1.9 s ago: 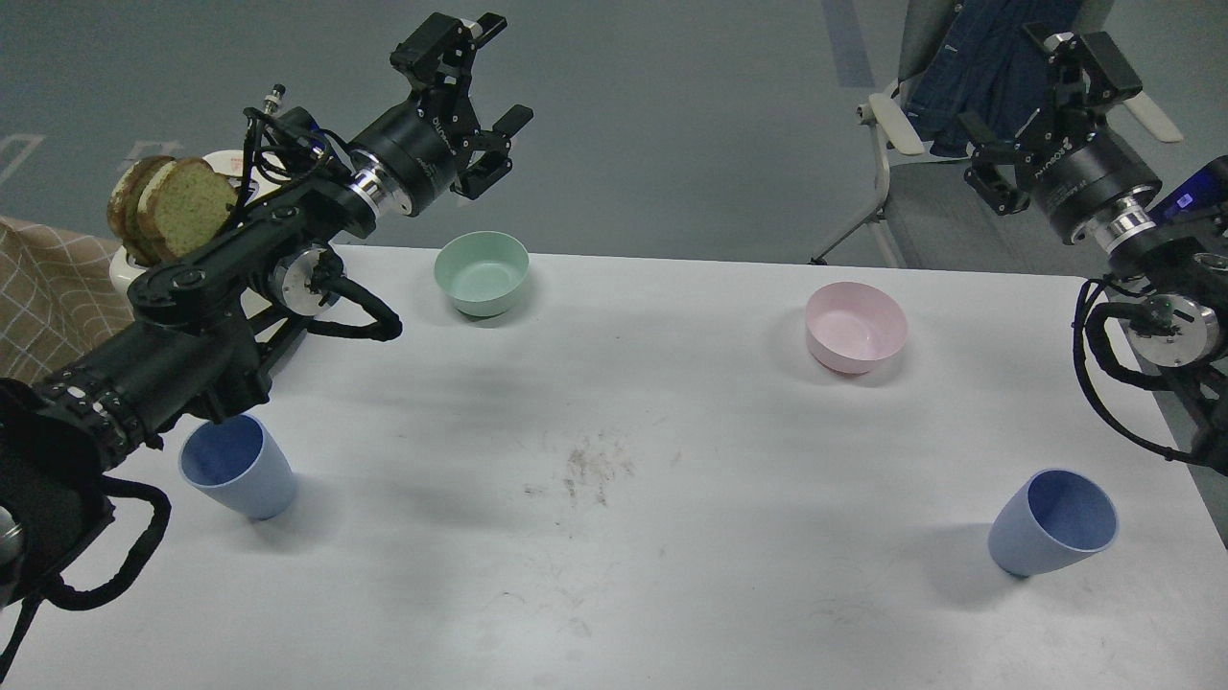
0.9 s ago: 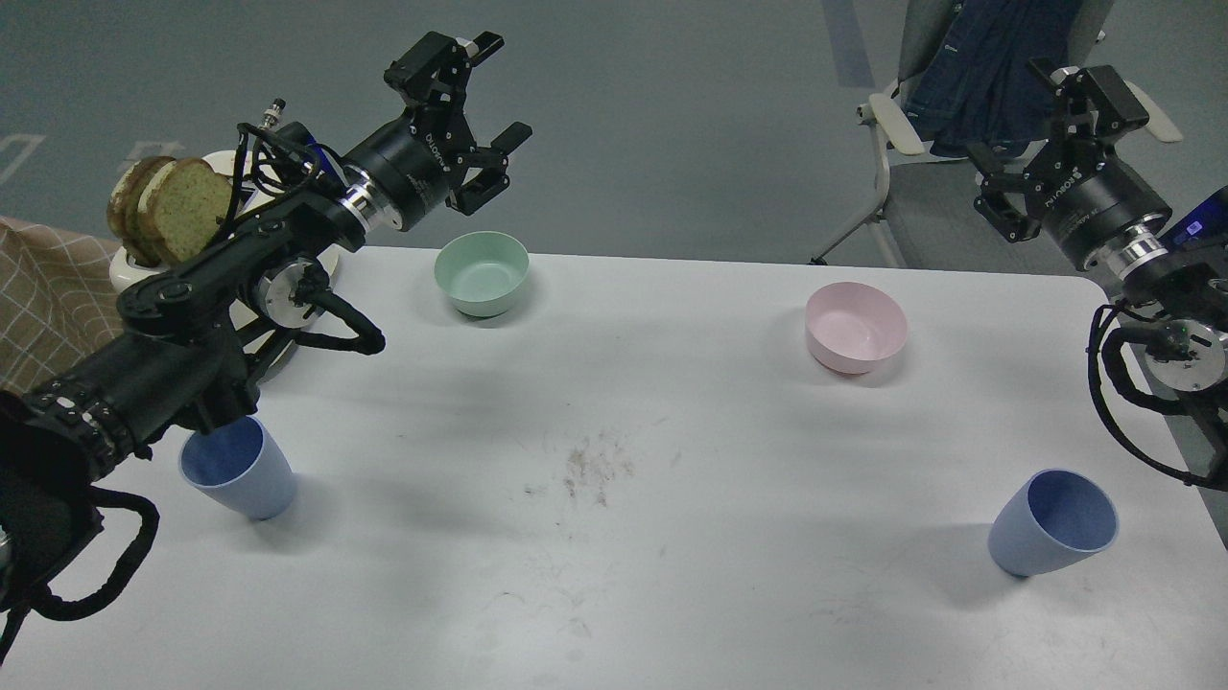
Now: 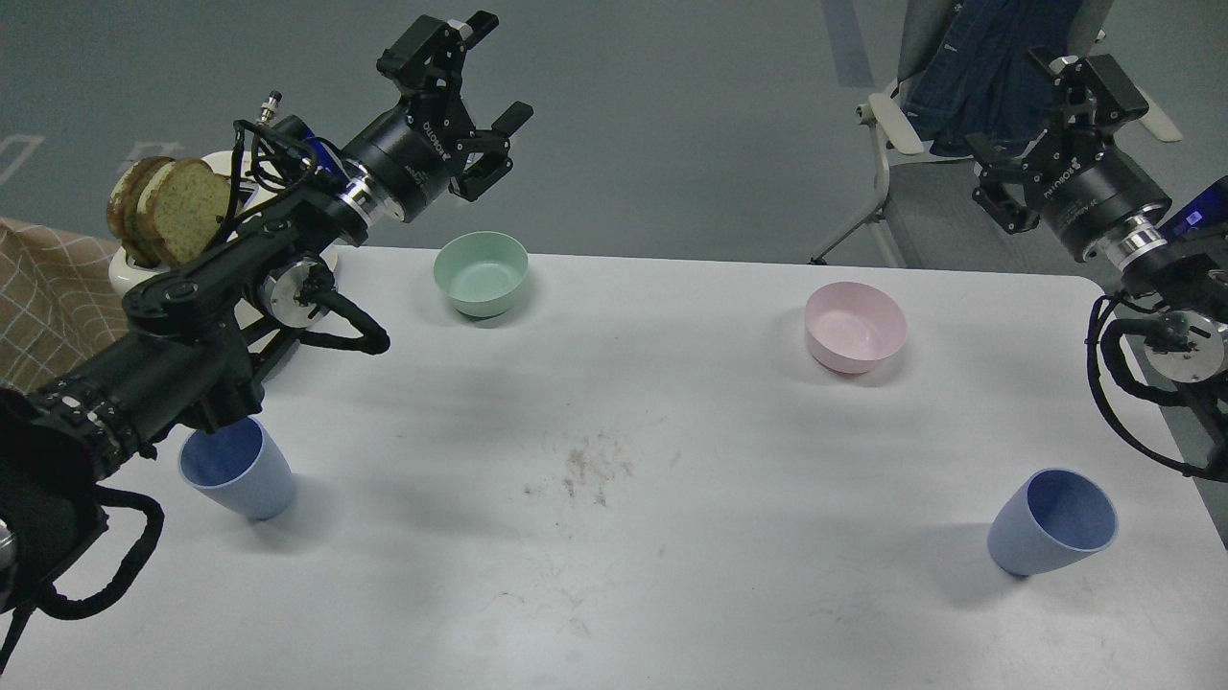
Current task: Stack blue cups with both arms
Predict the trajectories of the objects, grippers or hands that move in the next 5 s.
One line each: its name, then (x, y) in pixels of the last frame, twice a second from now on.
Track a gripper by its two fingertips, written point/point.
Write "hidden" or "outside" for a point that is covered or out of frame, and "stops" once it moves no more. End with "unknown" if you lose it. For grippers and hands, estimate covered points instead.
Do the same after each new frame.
blue cup: (238, 466) (238, 466) (238, 466) (238, 466) (236, 461) (233, 451) (229, 442) (357, 363) (614, 368) (644, 424) (638, 448)
robot's left gripper: (477, 15)/(516, 98) (473, 10)/(511, 94) (421, 81)/(396, 120) (227, 311)/(161, 290) (202, 418)/(136, 393) (209, 421)/(206, 420) (194, 421)/(194, 421) (287, 223)/(287, 223) (602, 290)/(602, 290) (637, 375)/(637, 375) (634, 407)/(626, 385)
robot's right gripper: (1032, 61)/(972, 141) (1029, 54)/(969, 134) (1034, 39)/(973, 122) (1030, 50)/(970, 131) (1023, 57)/(965, 138) (1007, 70)/(955, 150) (1008, 67)/(955, 147) outside/(962, 58) outside stops

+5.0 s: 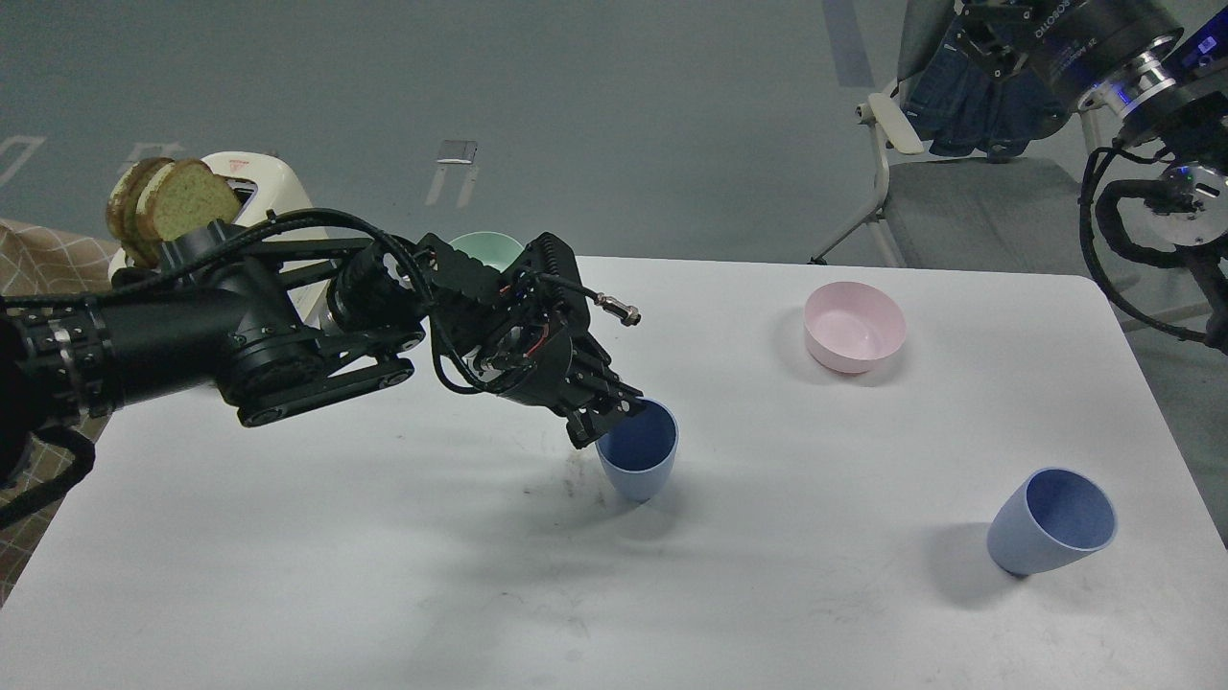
blue cup: (1051, 521) (1051, 521) (1051, 521) (1051, 521) (1051, 521) (1056, 494) (1064, 441) (932, 279) (705, 327) (662, 376) (652, 402)
robot's left gripper: (635, 412)/(624, 380) (666, 343)/(630, 282) (641, 54)/(600, 85) outside/(578, 59) (617, 4)/(597, 72) (623, 5)/(603, 73) (622, 5)/(602, 73) outside/(594, 66) outside/(588, 64) stops
robot's right gripper: outside outside (1132, 128)/(1148, 187) (1197, 418)/outside (1128, 504)/(1193, 509) (1088, 526)/(1095, 527) (1099, 481)/(1099, 481) (969, 243)/(969, 243) (731, 299)/(731, 299) (677, 348)/(677, 348) (669, 370)/(686, 347)

